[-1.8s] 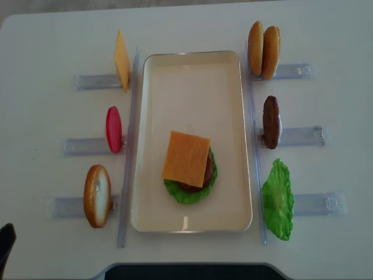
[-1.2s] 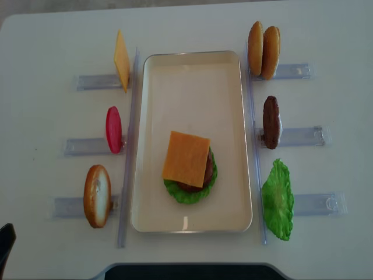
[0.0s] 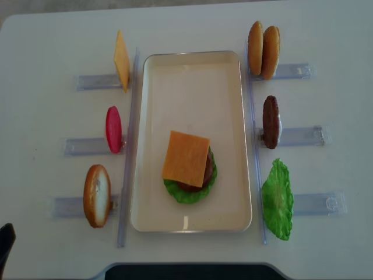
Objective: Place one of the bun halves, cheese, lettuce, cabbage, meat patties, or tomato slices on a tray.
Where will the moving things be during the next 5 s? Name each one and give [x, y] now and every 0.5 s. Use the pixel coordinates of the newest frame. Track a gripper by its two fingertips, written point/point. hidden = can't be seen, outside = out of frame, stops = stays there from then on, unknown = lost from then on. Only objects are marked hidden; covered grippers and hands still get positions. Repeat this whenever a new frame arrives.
right gripper: outside [349, 38]/[357, 36] outside outside [257, 5]/[283, 0] [250, 5]/[279, 1] [247, 16]/[274, 13] [243, 28]/[269, 26] [243, 32]/[269, 31] [243, 37]/[269, 35] [244, 41]/[269, 40]

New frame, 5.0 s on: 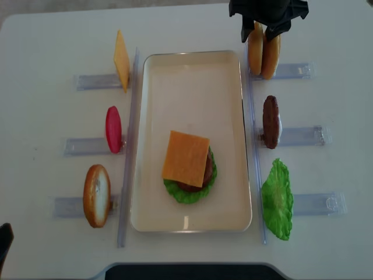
sesame top bun: [256, 48] [256, 47] [255, 48] [255, 48] [255, 41] [255, 39] [255, 37] [254, 48] [251, 121] [238, 176] [206, 180]
right gripper: [244, 41]/[269, 40] [242, 42]/[266, 41] [247, 54]/[262, 54] [248, 55]/[263, 55] [248, 48]/[264, 45] [247, 44]/[264, 42] [246, 41]/[264, 39] [245, 52]/[264, 50] [241, 128]/[262, 124] [229, 186]/[251, 179] [199, 190]/[219, 184]

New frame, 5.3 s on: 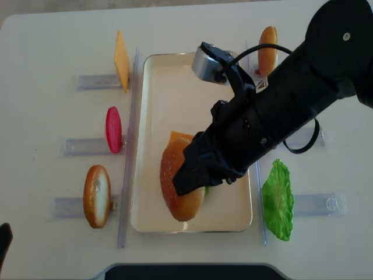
sesame top bun: [182, 180] [178, 164] [173, 162] [176, 161] [180, 157] [179, 158] [179, 159] [183, 159] [186, 159] stops
right gripper: [177, 188]/[197, 184] [177, 166]/[190, 167] [171, 162]/[182, 164] [174, 161]/[185, 163] [177, 157]/[188, 160] [177, 158]/[187, 161] [177, 159]/[187, 162] [181, 158]/[191, 161] [184, 158]/[194, 161] stops

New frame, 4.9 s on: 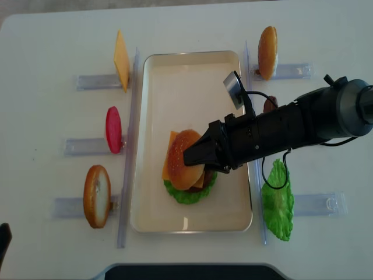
right gripper: [184, 158]/[194, 162] [183, 159]/[195, 164] [184, 153]/[199, 162] [189, 149]/[205, 158] [193, 146]/[209, 155] [195, 141]/[212, 148] [205, 120]/[223, 129] [294, 121]/[311, 129] [364, 124]/[372, 132] outside outside

